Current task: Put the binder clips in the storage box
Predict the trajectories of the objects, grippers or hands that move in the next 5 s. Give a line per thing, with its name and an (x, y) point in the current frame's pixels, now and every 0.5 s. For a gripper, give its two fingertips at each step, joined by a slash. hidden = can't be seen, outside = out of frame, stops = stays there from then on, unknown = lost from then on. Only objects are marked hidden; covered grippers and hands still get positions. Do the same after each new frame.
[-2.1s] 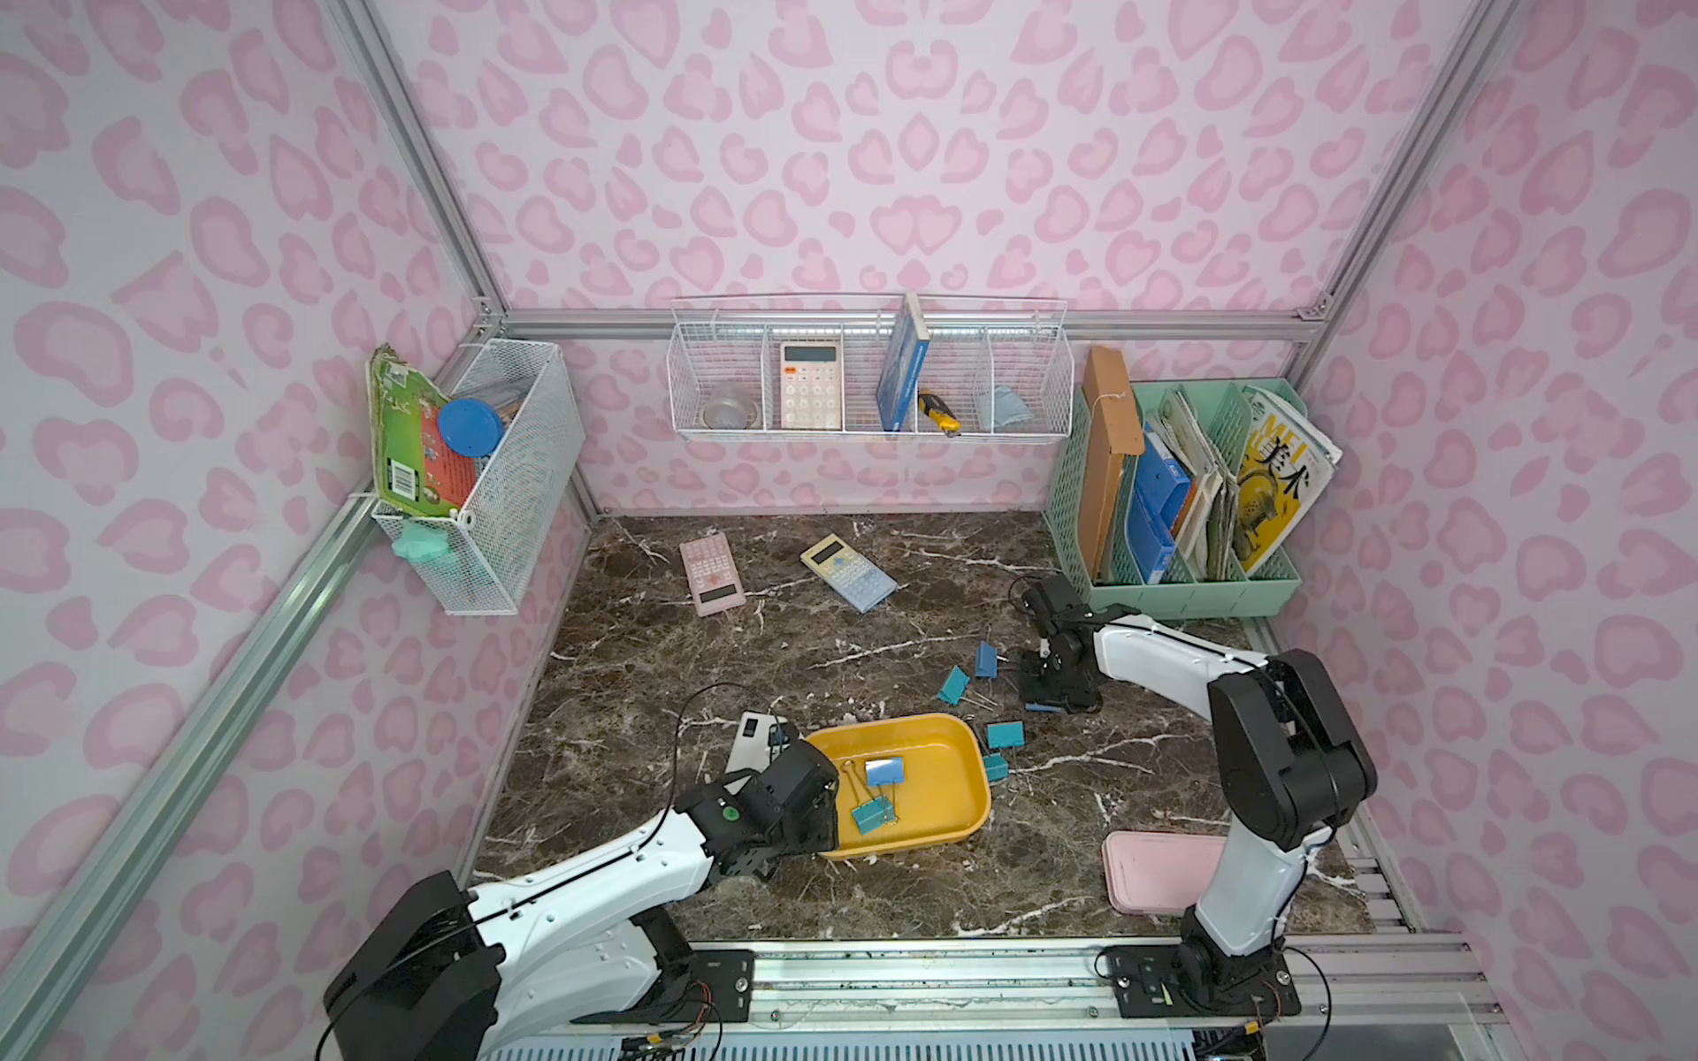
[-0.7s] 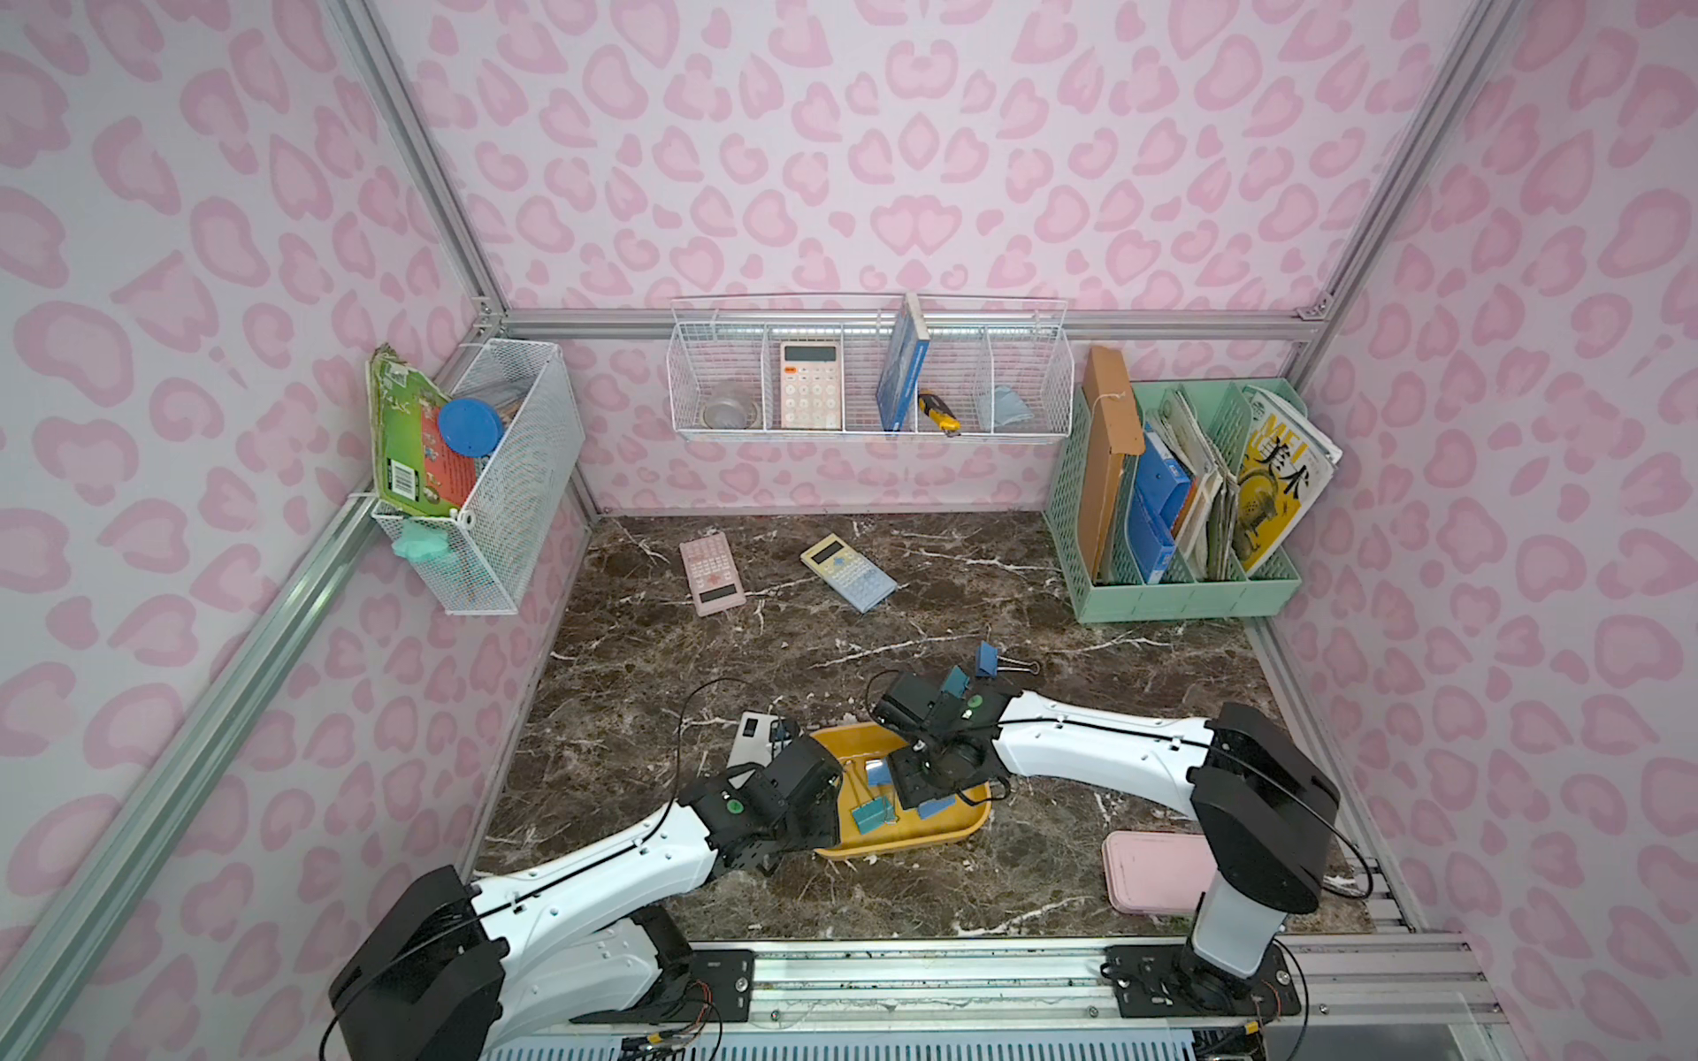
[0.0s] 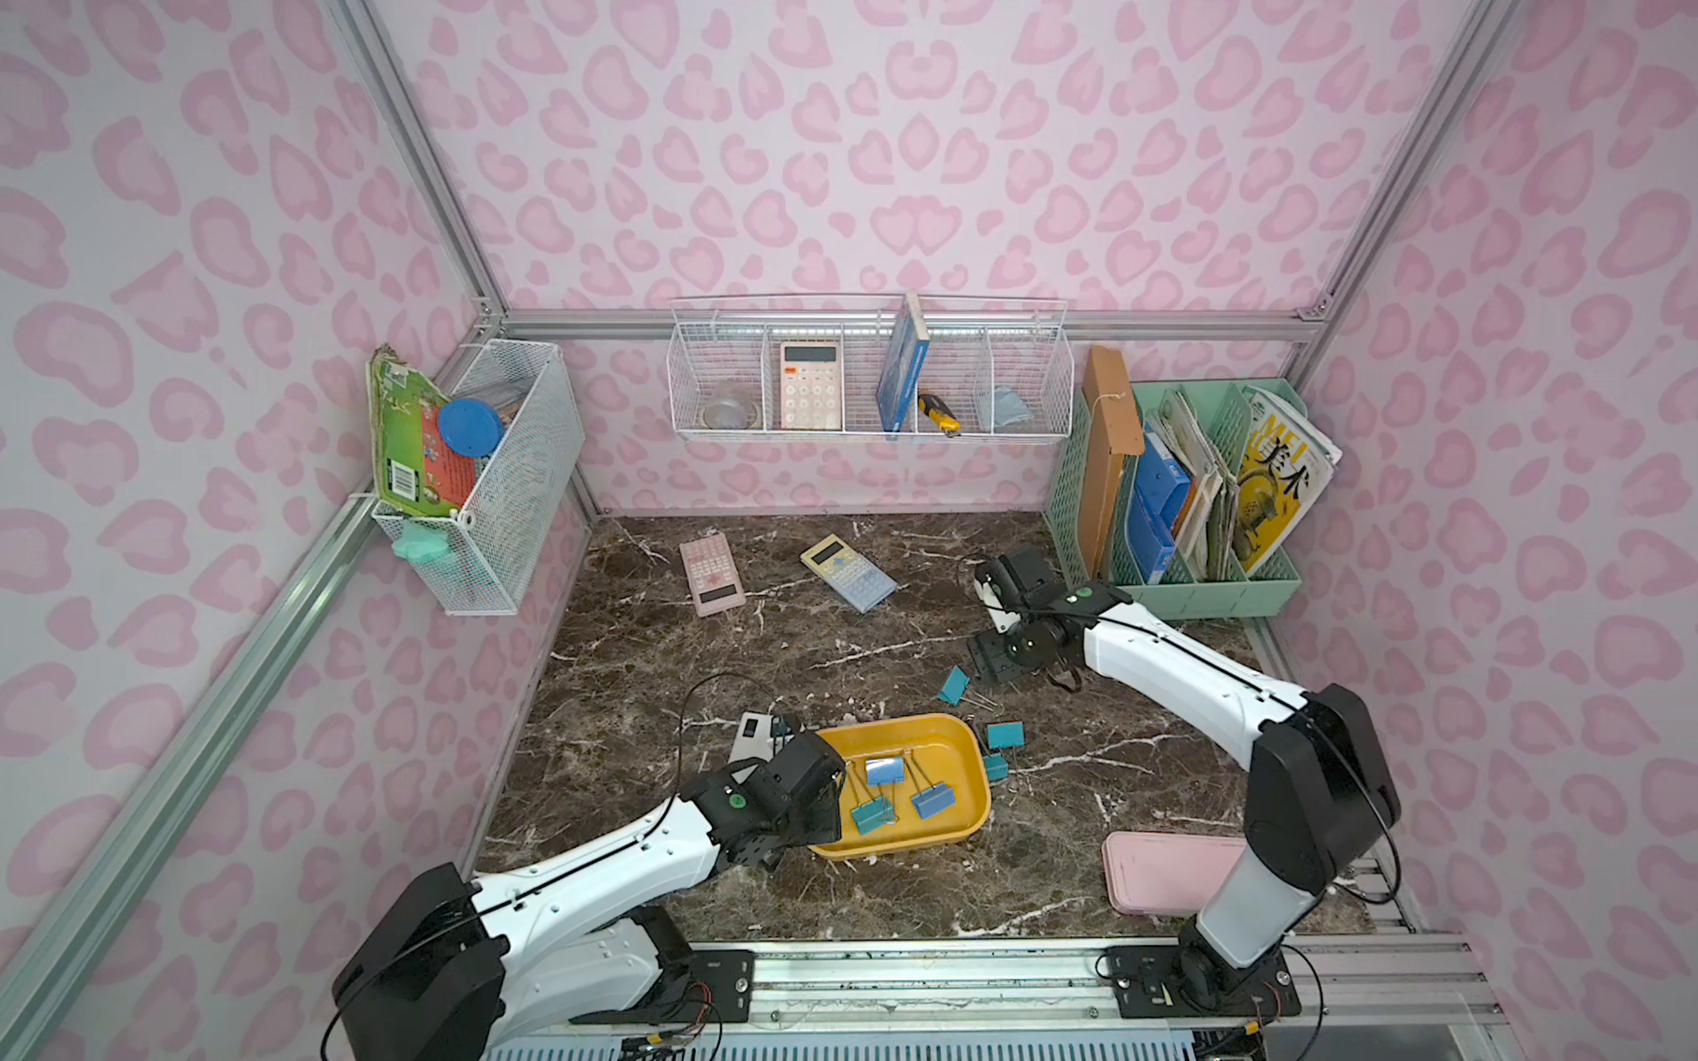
blue binder clip: hidden (987, 658) (987, 658) (987, 658) (985, 658) (984, 658) hidden hidden (883, 767) stops
robot's right gripper: (979, 664)/(1028, 643) (987, 648)/(1026, 614) (997, 664)/(1018, 623) (990, 683)/(1002, 640) (982, 682)/(993, 641) (976, 672)/(982, 650) (981, 647)/(991, 622) (932, 648)/(943, 617) (886, 769)/(892, 734) (887, 779)/(900, 736) (935, 662)/(969, 636)

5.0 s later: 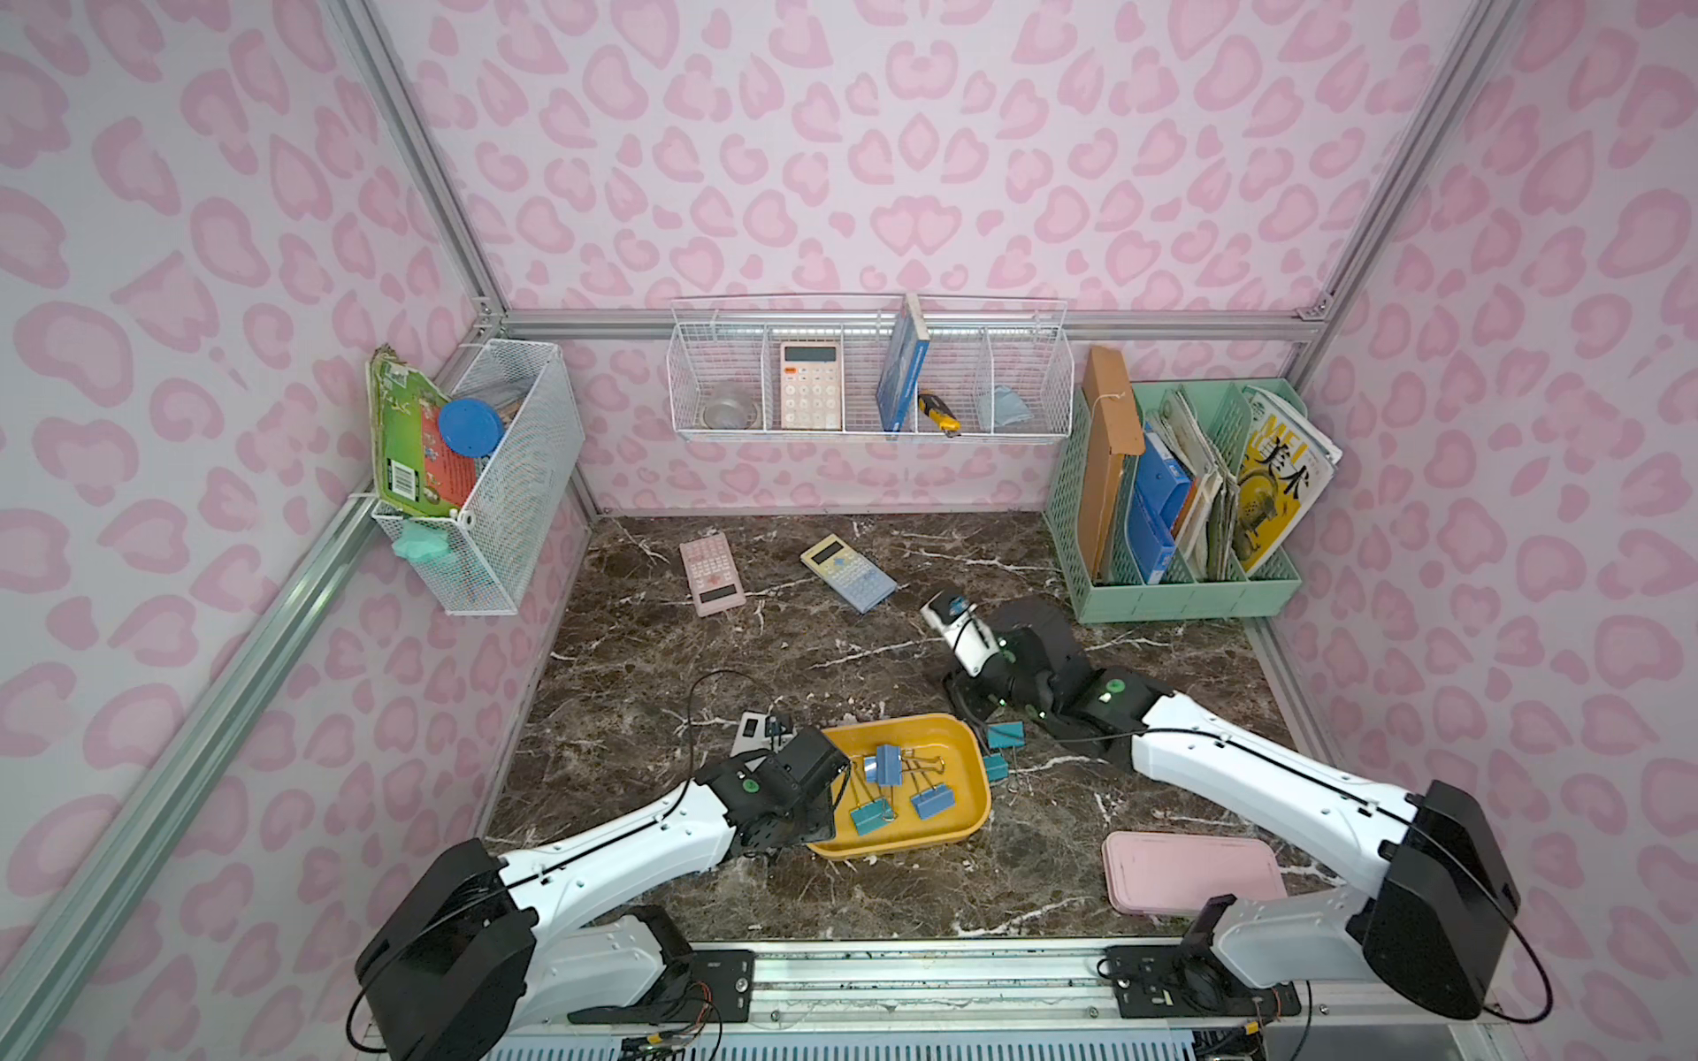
teal binder clip: (1003, 735) (1003, 735) hidden hidden hidden hidden hidden hidden (921, 777) stops
robot's right gripper: (925, 675)/(956, 645) (998, 697)/(1048, 690) (988, 738)/(1038, 734) (980, 734)/(1027, 729) (984, 727)/(1024, 723) (994, 724)/(1027, 720) (968, 684)/(1002, 677) (894, 744)/(925, 730) (886, 753)/(931, 734) (979, 741)/(1034, 731) (995, 760)/(1050, 754)

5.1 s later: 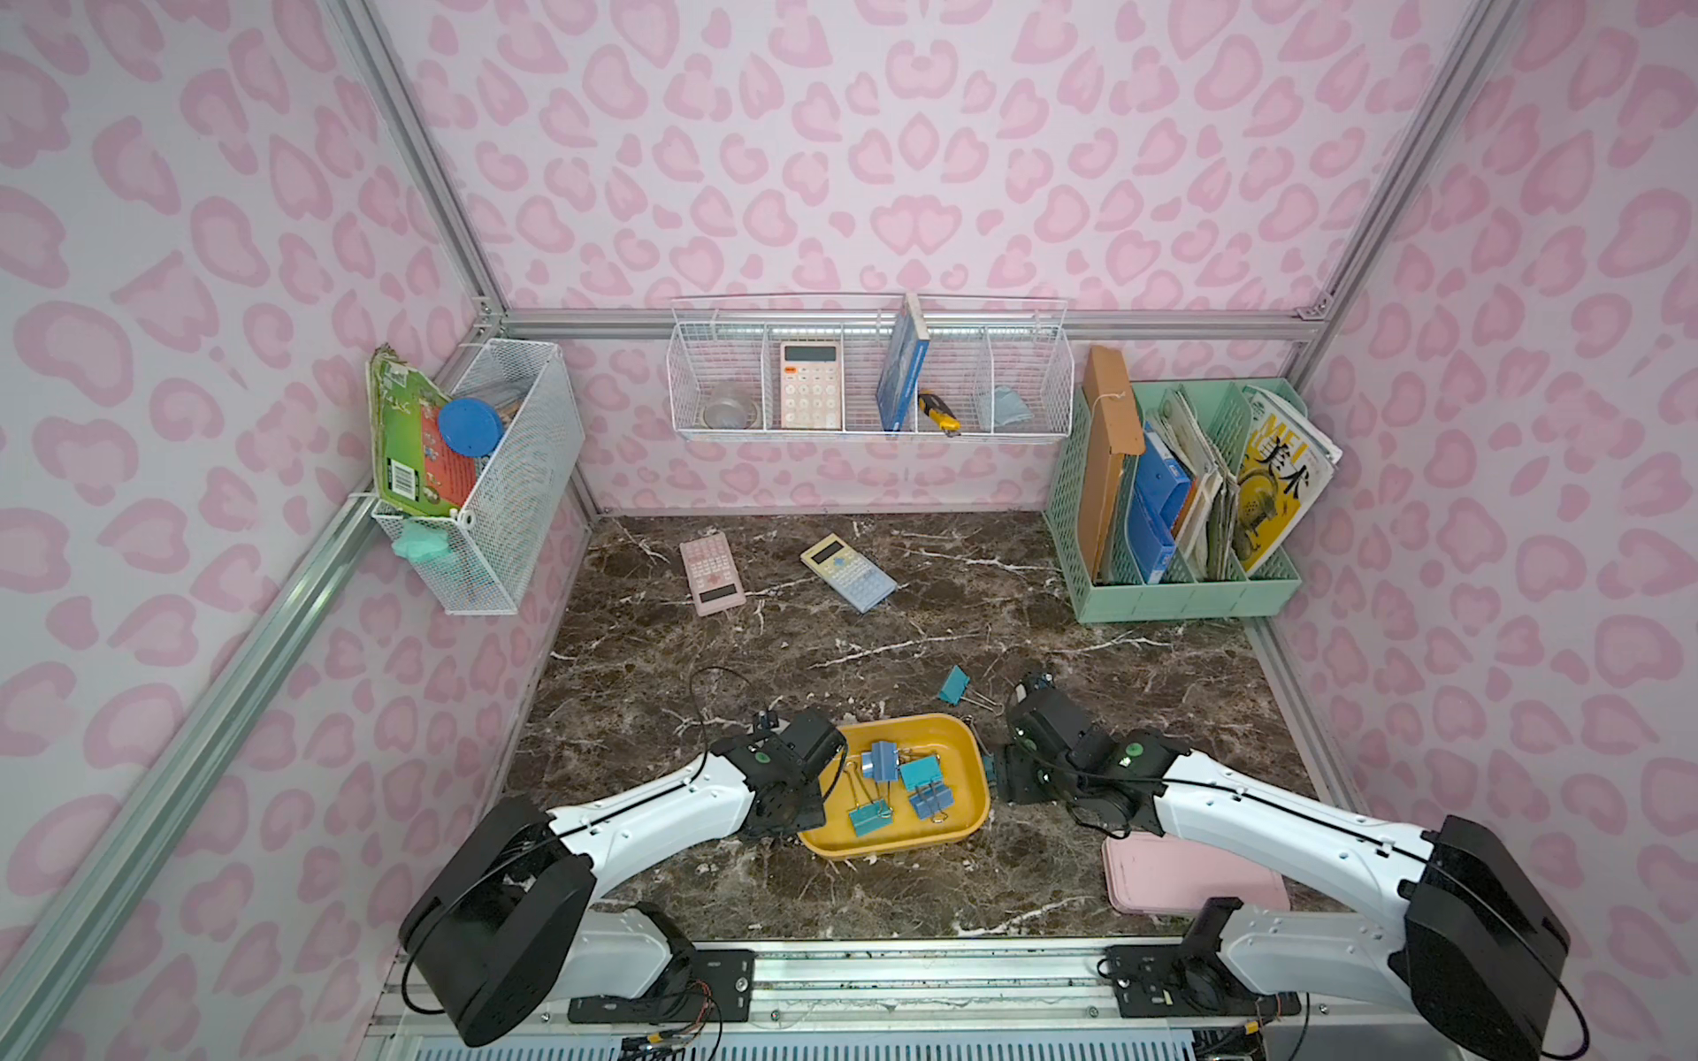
teal binder clip: (995, 769) (979, 769) hidden hidden hidden hidden hidden hidden (902, 793) stops
robot's right gripper: (995, 766)/(1049, 760) (988, 775)/(1041, 769) (966, 773)/(1022, 763) (966, 773)/(1019, 763) (971, 767)/(1005, 761) (956, 726)/(990, 719) (886, 768)/(918, 754) (883, 758)/(931, 740) (941, 680)/(988, 648) (960, 691)/(992, 650) (950, 696)/(978, 653)

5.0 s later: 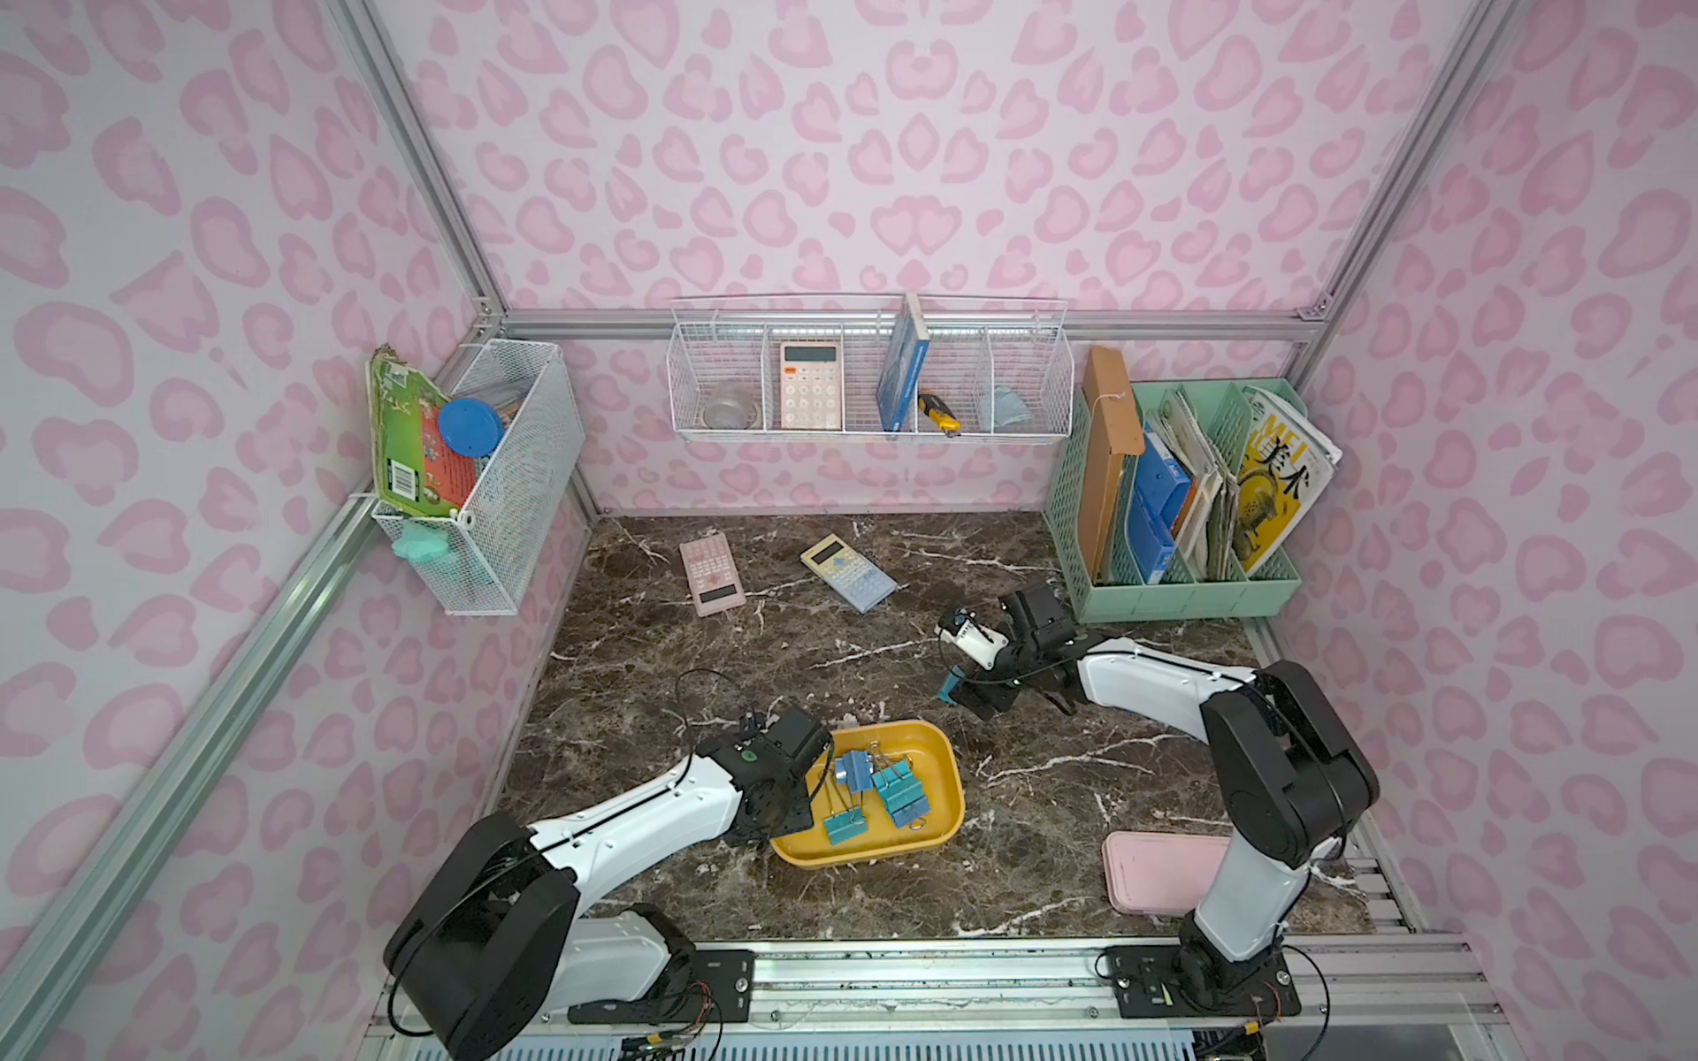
teal binder clip: (952, 684) (952, 682) (952, 679) (951, 670) (929, 664) (869, 748) (846, 797) (827, 807) (801, 793) stops
robot's left gripper: (754, 823)/(796, 812) (753, 825)/(796, 815) (754, 825)/(796, 815) (754, 824)/(797, 814) (755, 823)/(797, 813) (759, 810)/(804, 798) (750, 805)/(795, 791) (742, 810)/(788, 796) (750, 807)/(796, 793) (755, 753)/(804, 741) (641, 666)/(714, 635)
robot's right gripper: (951, 695)/(979, 653) (941, 705)/(967, 663) (946, 698)/(964, 671) (948, 685)/(964, 664) (920, 670)/(936, 644) (864, 771)/(872, 736) (845, 827)/(848, 792) (835, 829)/(840, 770) (898, 740)/(923, 688) (988, 673)/(1045, 637) (1103, 625)/(1184, 619)

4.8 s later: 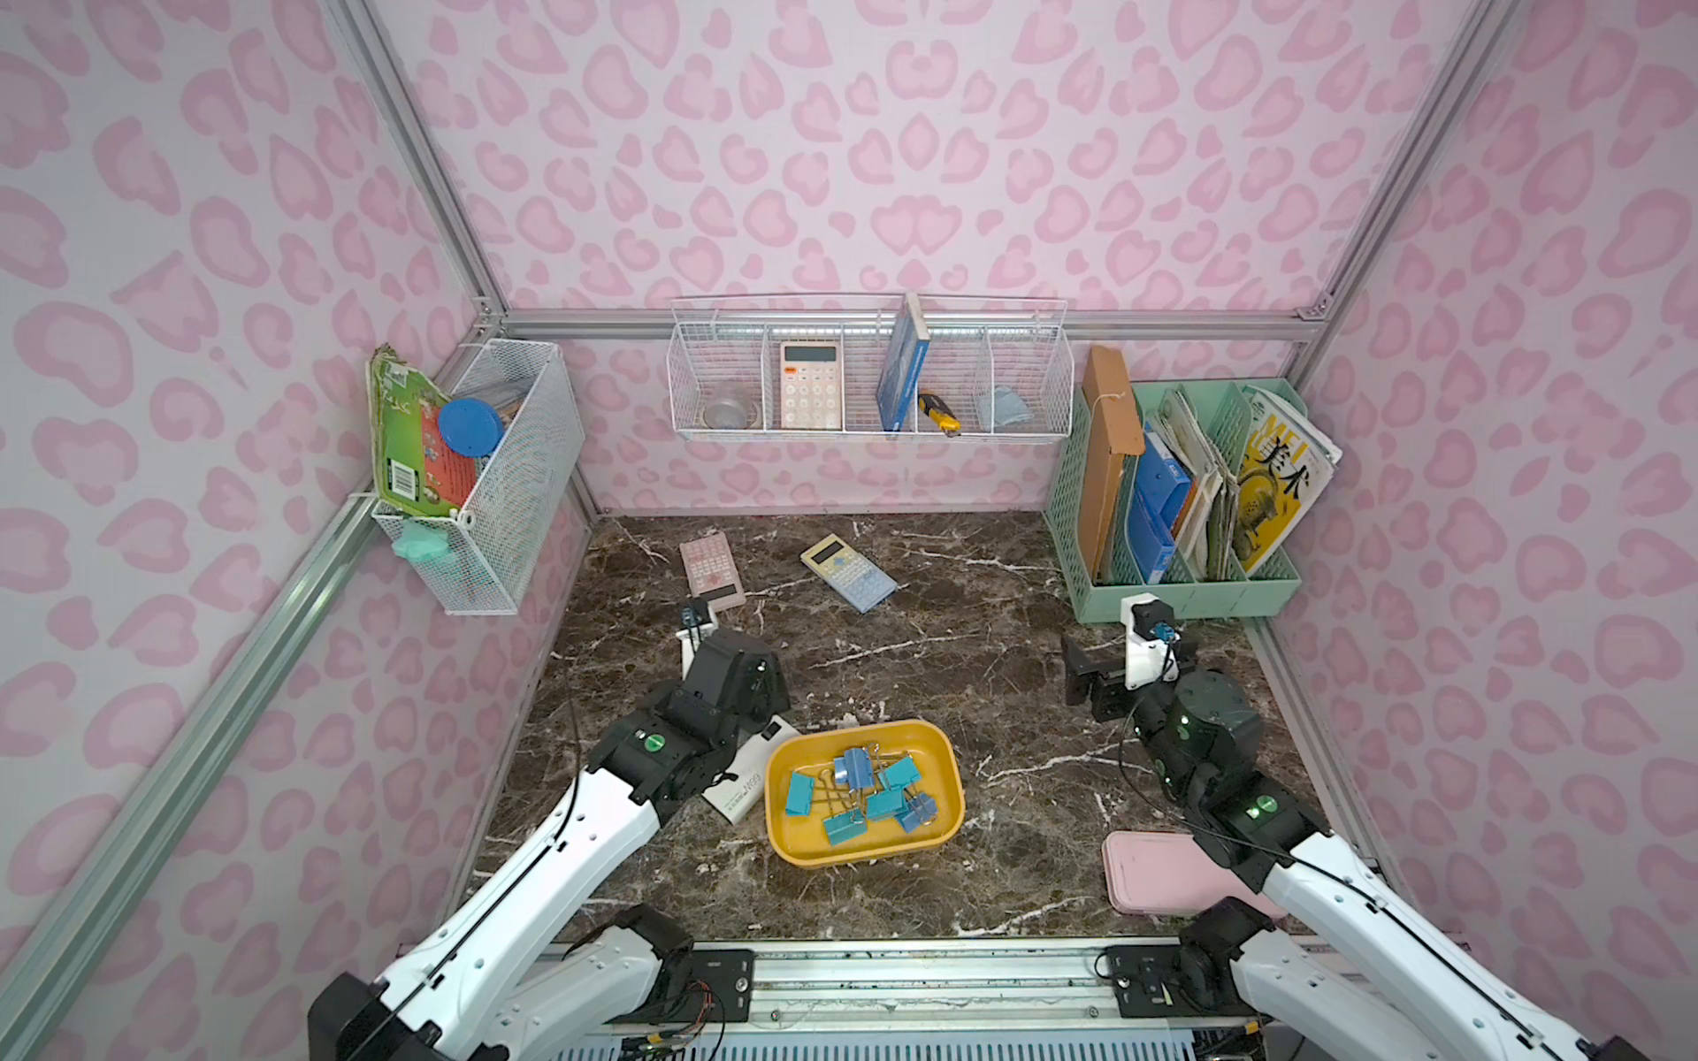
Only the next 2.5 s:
robot's left gripper: (693, 685)/(767, 665) (595, 680)/(663, 646) (613, 691)/(680, 667) (631, 673)/(692, 655) stops
robot's right gripper: (1063, 637)/(1138, 620) (1167, 659)/(1247, 674) (1178, 660)/(1257, 676) (1175, 631)/(1254, 644) (1133, 661)/(1206, 668) (1148, 641)/(1220, 654)

